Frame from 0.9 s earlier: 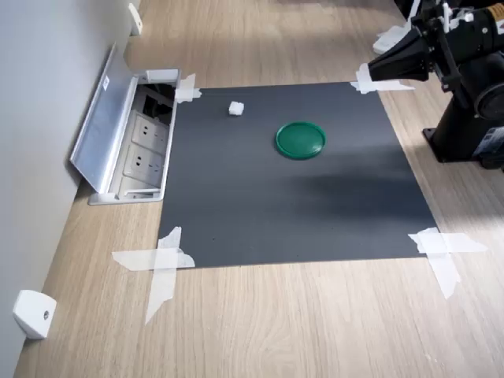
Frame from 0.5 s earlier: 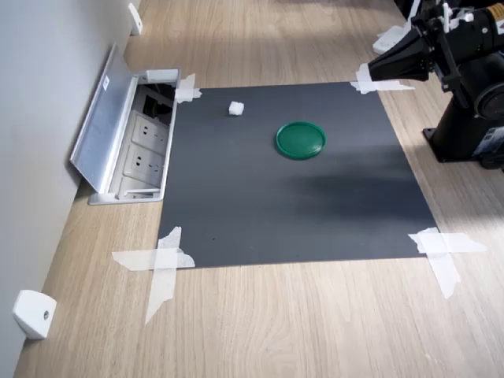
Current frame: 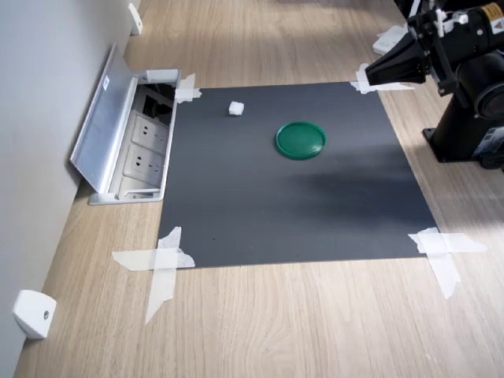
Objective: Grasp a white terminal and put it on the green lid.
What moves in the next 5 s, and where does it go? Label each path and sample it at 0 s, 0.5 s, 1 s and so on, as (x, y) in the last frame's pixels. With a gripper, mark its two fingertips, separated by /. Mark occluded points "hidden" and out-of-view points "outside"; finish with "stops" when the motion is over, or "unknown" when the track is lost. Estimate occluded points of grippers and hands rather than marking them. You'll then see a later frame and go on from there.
white terminal block: (236, 109) (236, 109) (236, 109) (236, 109) (236, 109) (236, 109) (236, 109) hidden hidden hidden (276, 99)
black robot gripper: (366, 73)/(369, 82) (334, 69)/(339, 78) (311, 68)/(318, 74) (285, 40)/(295, 61) (261, 28)/(266, 49) (249, 56)/(252, 76) (237, 83)/(237, 103) (236, 93)/(236, 112) (235, 103)/(235, 121) (252, 100)/(259, 115) (270, 97)/(283, 108)

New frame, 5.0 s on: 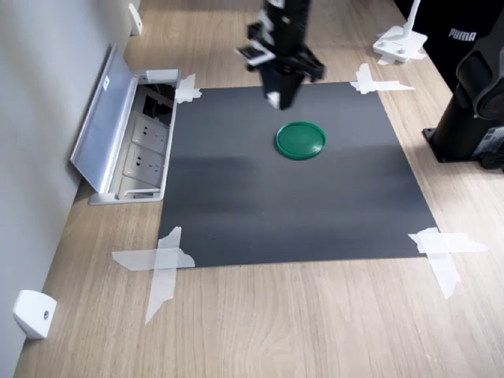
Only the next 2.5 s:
white terminal block: (276, 99) (289, 116) (299, 129) (302, 133) stops
black robot gripper: (270, 97)/(283, 108) (283, 115)/(296, 126) (292, 128)/(306, 138) (289, 118)/(309, 133) (283, 58)/(301, 81) (306, 2)/(313, 16)

